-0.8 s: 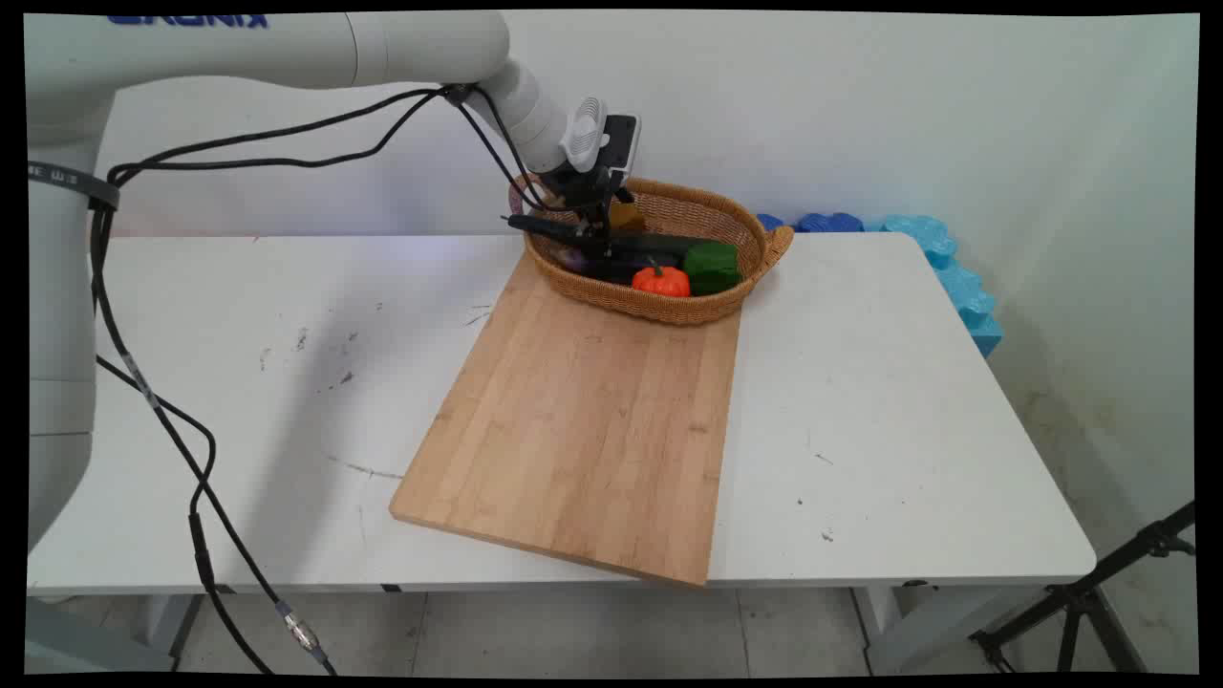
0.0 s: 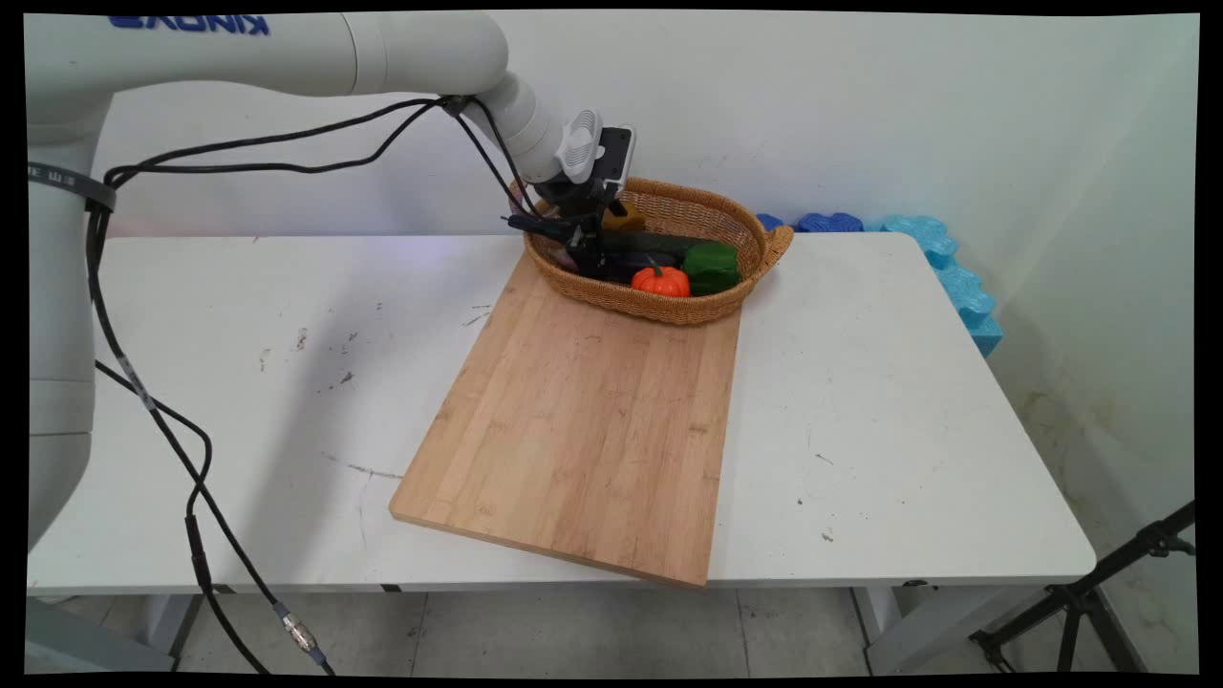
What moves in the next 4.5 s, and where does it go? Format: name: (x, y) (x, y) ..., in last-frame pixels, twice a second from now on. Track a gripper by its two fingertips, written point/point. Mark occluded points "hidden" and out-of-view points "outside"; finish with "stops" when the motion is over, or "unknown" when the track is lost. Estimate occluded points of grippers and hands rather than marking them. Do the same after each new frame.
long dark green cucumber: (623, 243) (623, 239) (623, 235) (622, 230) (605, 218) (588, 205) (572, 234) (566, 277) (577, 306) (589, 334)
black robot gripper: (590, 271)/(602, 243) (593, 264)/(604, 238) (596, 256)/(606, 232) (597, 248)/(607, 227) (578, 237)/(592, 213) (559, 225)/(578, 199) (538, 255)/(563, 226) (529, 297)/(557, 266) (545, 321)/(570, 291) (560, 346)/(583, 315)

